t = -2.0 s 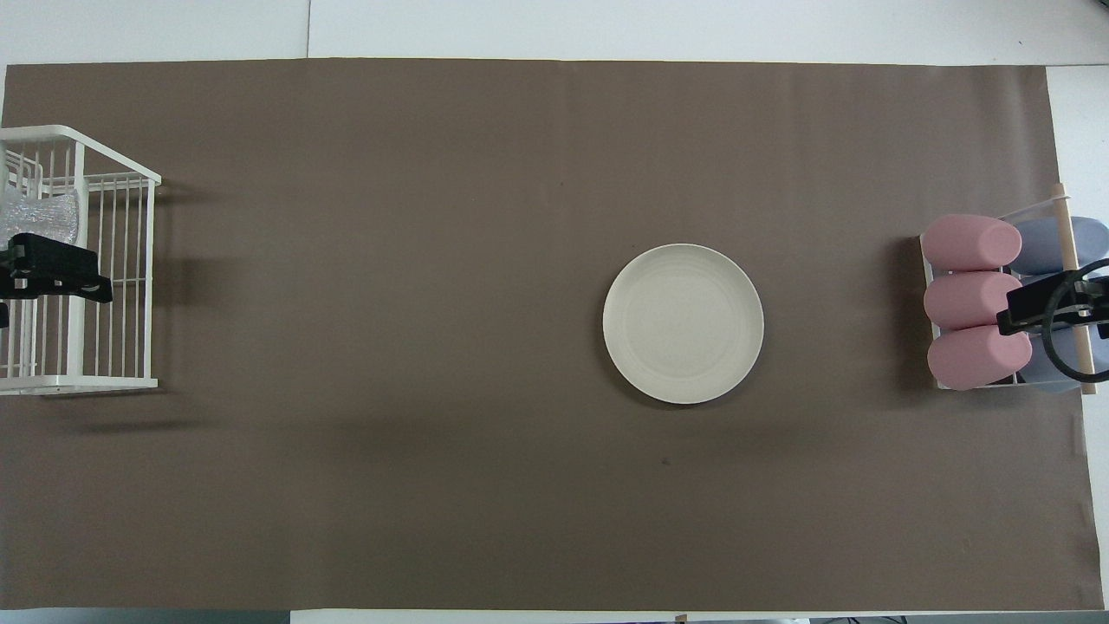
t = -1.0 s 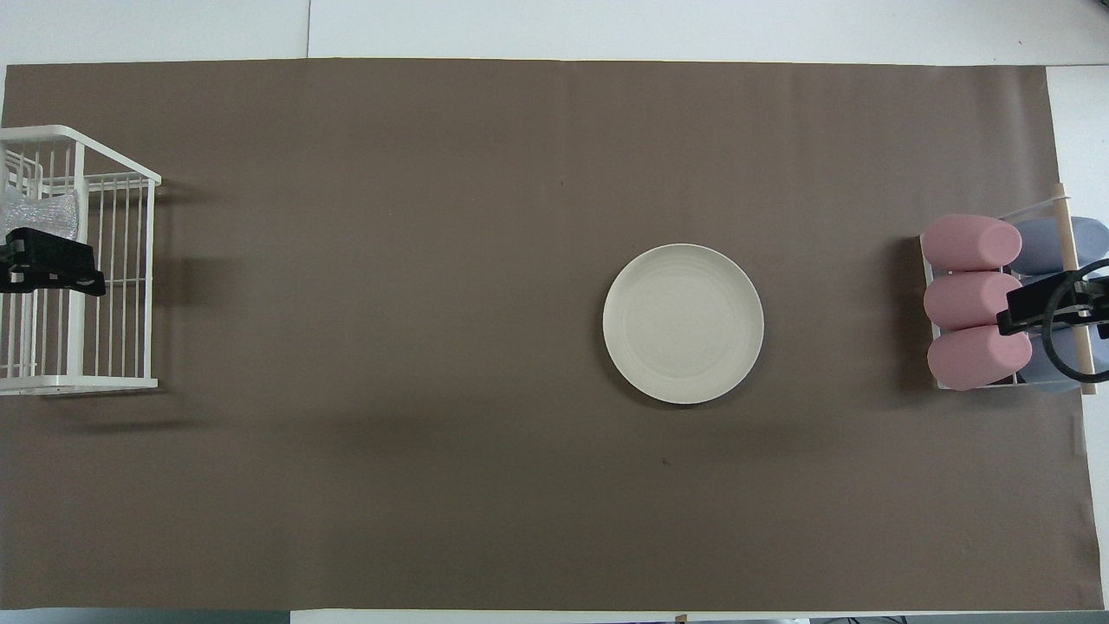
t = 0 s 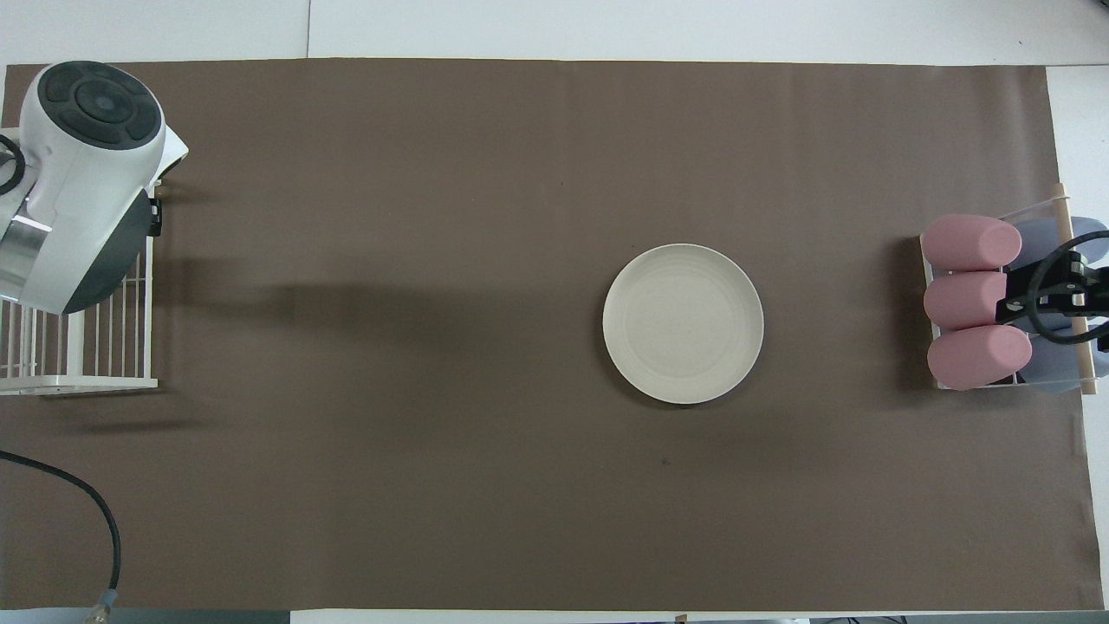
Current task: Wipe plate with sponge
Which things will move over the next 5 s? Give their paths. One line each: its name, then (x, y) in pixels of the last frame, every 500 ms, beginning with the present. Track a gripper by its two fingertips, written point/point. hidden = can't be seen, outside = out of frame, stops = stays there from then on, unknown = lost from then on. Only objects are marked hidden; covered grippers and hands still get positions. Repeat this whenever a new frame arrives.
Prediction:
silver mesh sponge: hidden hidden hidden hidden hidden hidden hidden (114, 258) (170, 256) (265, 266) (366, 336)
robot's left gripper: (114, 233)/(15, 227) (110, 214)/(19, 198) (104, 224)/(14, 208) (97, 227)/(21, 214) (64, 227)/(48, 224) (56, 225)/(50, 224) (14, 207)/(8, 206) (93, 236)/(87, 236) (172, 235)/(169, 237) (274, 257)/(272, 261) (346, 324)/(345, 326)
robot's right gripper: (1100, 338)/(1004, 312) (1052, 358)/(972, 292) (987, 350)/(949, 261) (953, 337)/(941, 244) (947, 332)/(939, 239) (847, 373)/(832, 282) (871, 370)/(859, 279) (825, 375)/(816, 284) (770, 382)/(767, 289) (683, 384)/(688, 290) (595, 385)/(600, 298)

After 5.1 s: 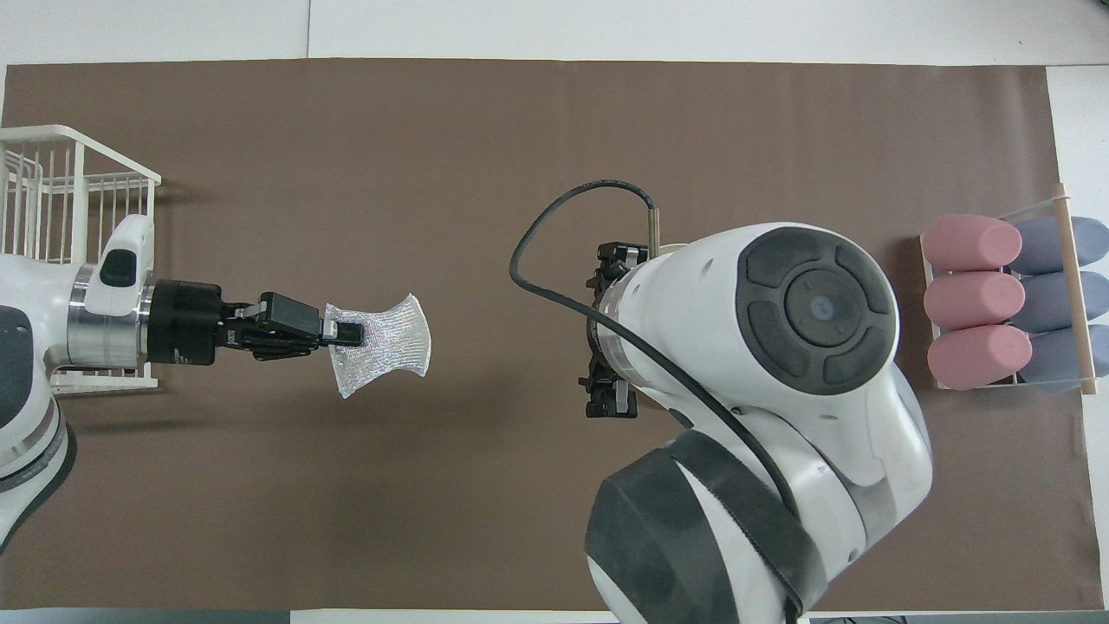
silver mesh sponge: (378, 345) (411, 365) (433, 383) stops
robot's left gripper: (354, 330)/(353, 332) (406, 363)/(406, 365) (409, 373)/(409, 374) (415, 370)/(416, 371) stops
robot's right gripper: (591, 379)/(597, 291) (538, 398)/(539, 310) (501, 426)/(501, 342) (494, 441)/(487, 359) (485, 435)/(468, 355) (483, 437)/(466, 359) (480, 431)/(463, 353) (474, 436)/(457, 359) (469, 433)/(451, 356) (462, 406)/(453, 367) (461, 385)/(459, 375)

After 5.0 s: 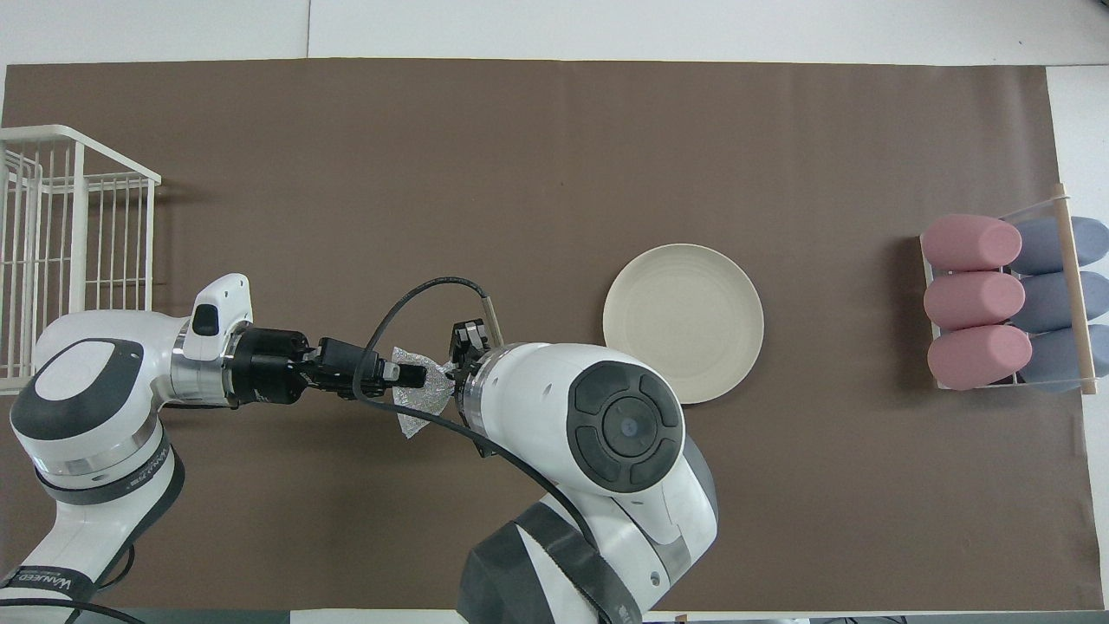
silver mesh sponge: (438, 388) (482, 368) (586, 323) (680, 319) (712, 321) (719, 319) (708, 321) (683, 320) (652, 315) (643, 311) (682, 310)
robot's left gripper: (420, 374)/(421, 375) (408, 363)/(416, 381) (398, 358)/(409, 383) (387, 342)/(389, 368) (350, 340)/(330, 359) (294, 319)/(249, 333) (216, 313)/(145, 315) (138, 296)/(44, 295) (128, 292)/(31, 296) (139, 290)/(45, 295) (147, 289)/(54, 295)
robot's right gripper: (461, 385)/(459, 375) (486, 373)/(485, 366) (637, 314)/(637, 307) (709, 321)/(709, 315) (732, 329)/(732, 323) (738, 322)/(738, 316) (726, 326)/(726, 320) (695, 320)/(695, 315) (662, 315)/(663, 309) (655, 314)/(656, 308) (701, 312)/(701, 306)

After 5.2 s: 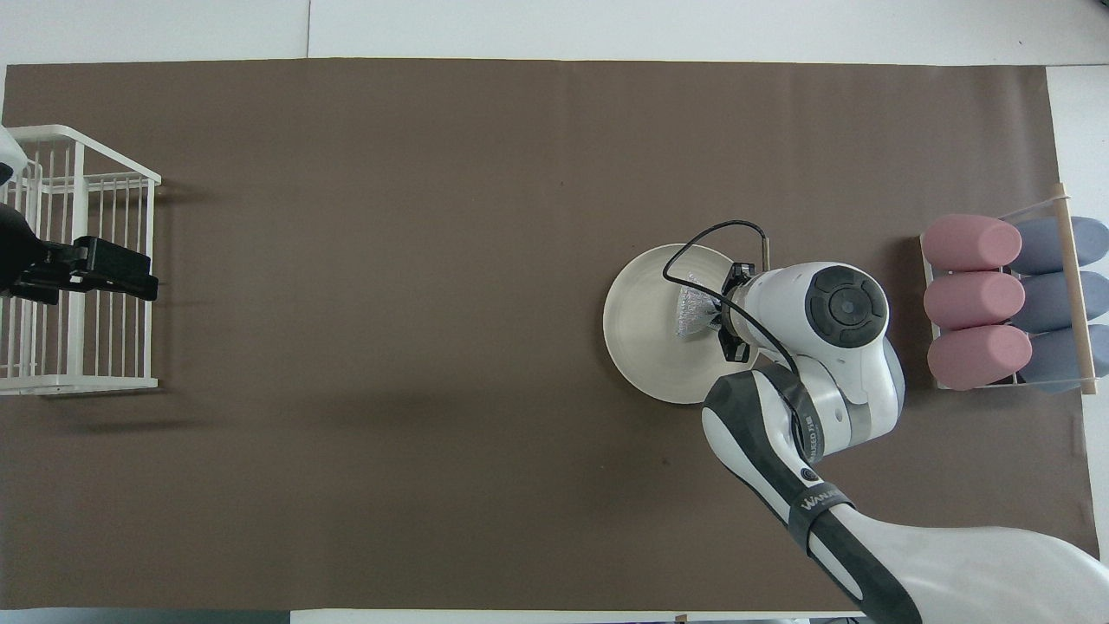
silver mesh sponge: (705, 310) (684, 309) (627, 317) (633, 318) (682, 323) (709, 324) (683, 325) (642, 326) (627, 326) (611, 327) (584, 326)
robot's left gripper: (146, 289)/(52, 295) (139, 285)/(45, 291) (124, 270)/(31, 281) (120, 268)/(27, 281) (118, 252)/(25, 265) (119, 253)/(27, 266) (125, 258)/(33, 270) (127, 262)/(36, 274) (128, 268)/(38, 280) (153, 270)/(87, 296) (245, 276)/(213, 307)
robot's right gripper: (719, 315)/(719, 309) (706, 315)/(707, 309) (641, 324)/(642, 319) (646, 325)/(646, 320) (700, 329)/(701, 324) (724, 327)/(724, 322) (697, 326)/(698, 320) (652, 332)/(653, 327) (658, 339)/(659, 333) (653, 341)/(654, 335) (604, 328)/(605, 321)

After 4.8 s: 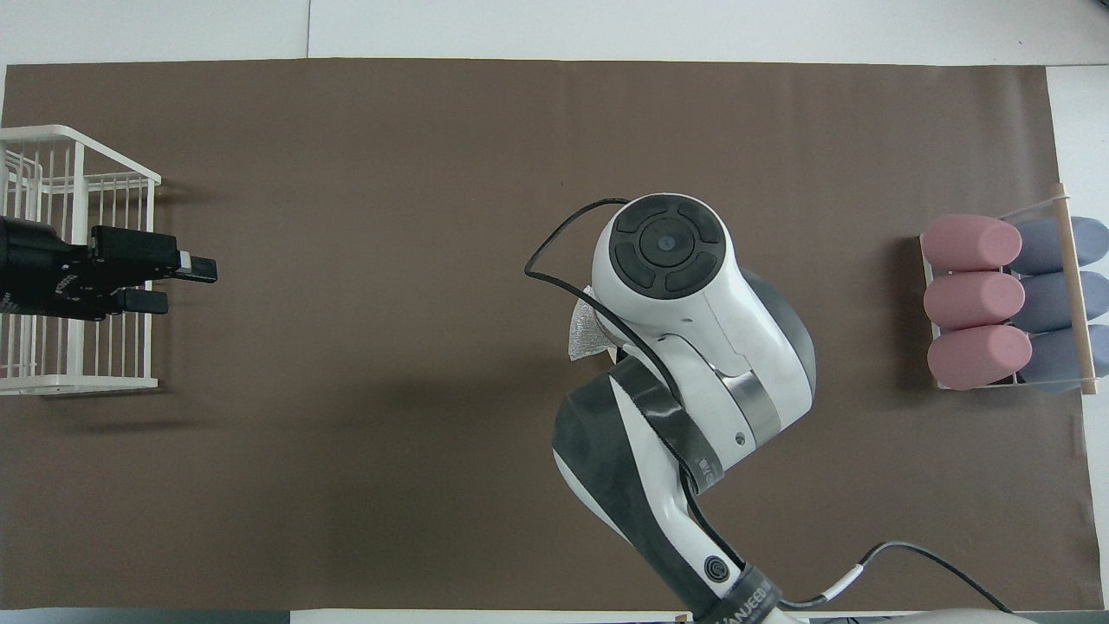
silver mesh sponge: (601, 328) (559, 324) hidden hidden hidden hidden hidden hidden (489, 322) (464, 315) (392, 308)
robot's left gripper: (210, 270)/(165, 301) (278, 296)/(265, 321) (354, 325)/(347, 338) (412, 323)/(412, 337) (440, 301)/(434, 314) (455, 289)/(448, 301) (463, 301)/(462, 302) (463, 306)/(462, 307) (458, 310)/(457, 310) (426, 296)/(425, 298) (366, 285)/(363, 286)
robot's right gripper: (628, 336)/(629, 329) (561, 339)/(561, 332) (519, 331)/(519, 323) (509, 314)/(509, 307) (510, 316)/(510, 309) (510, 317)/(510, 309) (510, 317)/(510, 310) (513, 329)/(513, 311) (597, 360)/(591, 282) (836, 324)/(803, 252) (1061, 348)/(985, 286)

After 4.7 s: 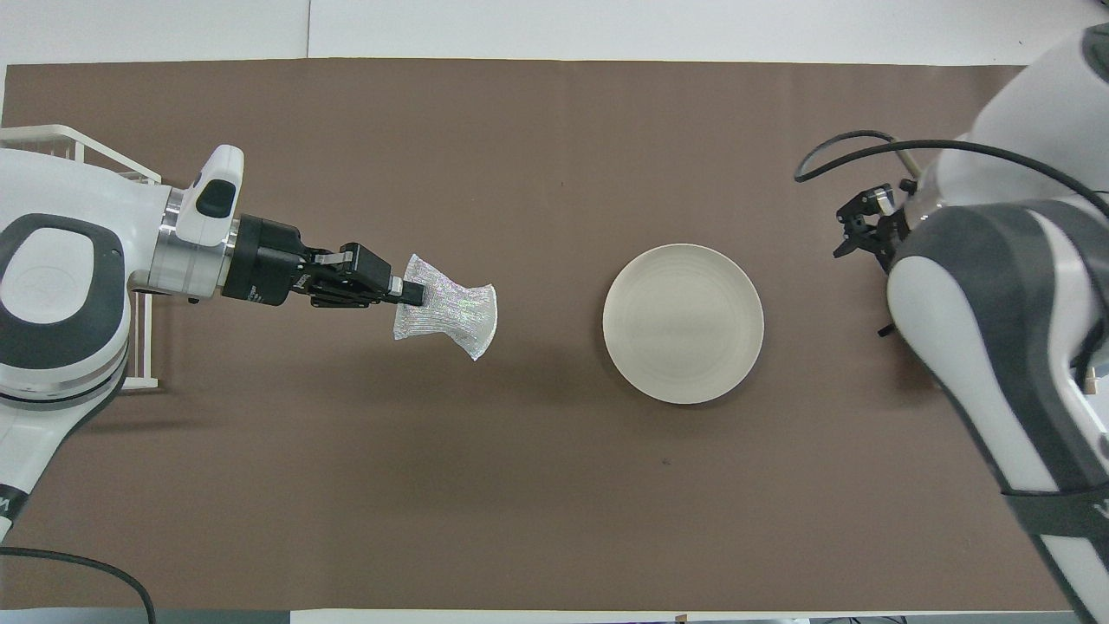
silver mesh sponge: (445, 310) (349, 307) (222, 319) hidden hidden hidden hidden hidden hidden hidden hidden
robot's left gripper: (401, 286)/(399, 288) (327, 290)/(324, 291) (211, 297)/(207, 297) (88, 279)/(82, 279) outside outside (43, 260)/(39, 259) (65, 256)/(57, 255) (93, 259)/(33, 251) (135, 247)/(46, 246) (138, 211)/(43, 226)
robot's right gripper: (957, 335)/(903, 265) (1070, 342)/(985, 296) (1034, 323)/(944, 312) (1022, 305)/(932, 303) (1032, 284)/(942, 284) stops

